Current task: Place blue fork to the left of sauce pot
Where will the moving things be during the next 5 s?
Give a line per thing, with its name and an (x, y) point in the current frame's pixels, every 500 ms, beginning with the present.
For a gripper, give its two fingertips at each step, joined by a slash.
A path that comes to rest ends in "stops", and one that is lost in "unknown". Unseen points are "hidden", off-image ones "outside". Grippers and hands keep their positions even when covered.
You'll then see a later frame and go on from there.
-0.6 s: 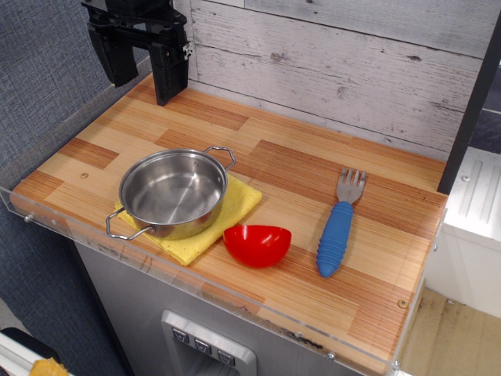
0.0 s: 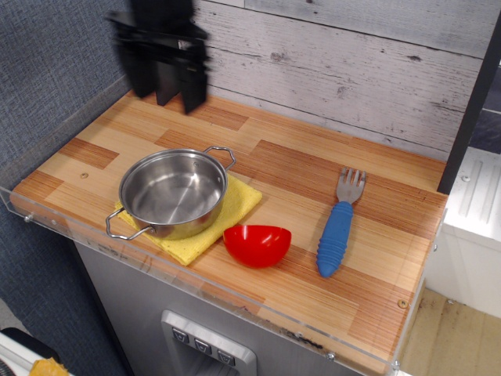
blue-handled fork: (339, 223) (339, 223) (339, 223) (339, 223) (341, 223) (346, 224) (348, 189) (274, 124) (152, 80) (72, 104) (96, 131)
black robot gripper: (143, 96)/(193, 111) (197, 133)/(248, 152) (250, 170)/(302, 193) (304, 207)/(356, 234) (318, 225)/(362, 250) (332, 226)/(361, 245) (337, 192)/(361, 208) (264, 125)/(288, 138) (143, 79)/(166, 91) (62, 104)/(84, 117) (85, 132)/(107, 144)

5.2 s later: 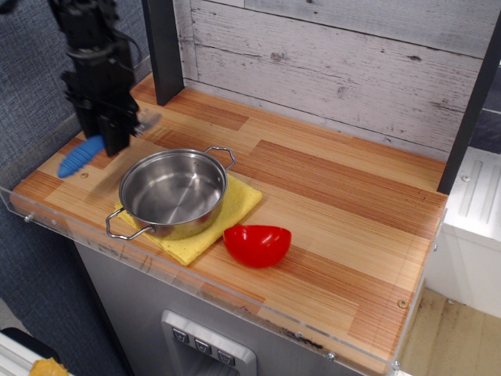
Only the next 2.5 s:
blue-handled fork: (106, 142) (109, 150) (112, 158) (115, 164) stops
black robot gripper: (95, 143)/(116, 154) (92, 138)/(119, 152) (89, 133)/(123, 149) (101, 122)/(141, 140) (176, 89)/(222, 105) (236, 62)/(287, 78)

